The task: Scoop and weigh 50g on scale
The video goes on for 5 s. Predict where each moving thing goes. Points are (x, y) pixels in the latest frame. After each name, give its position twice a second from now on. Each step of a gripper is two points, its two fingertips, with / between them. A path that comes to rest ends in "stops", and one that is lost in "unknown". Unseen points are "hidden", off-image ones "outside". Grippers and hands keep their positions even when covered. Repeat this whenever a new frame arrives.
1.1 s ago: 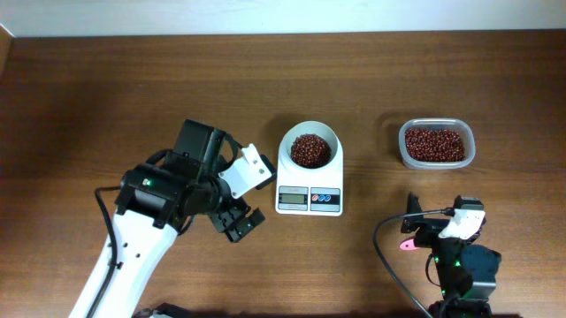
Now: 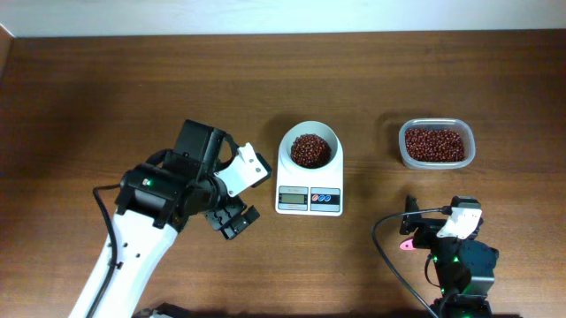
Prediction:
robot's left gripper: (225, 178)/(253, 217) (223, 177)/(252, 217) (223, 177)/(252, 217) (217, 187)/(246, 225) (177, 144)/(220, 178) (165, 171)/(213, 190) (166, 183)/(214, 196) (150, 192)/(198, 193) (141, 197)/(189, 192) stops

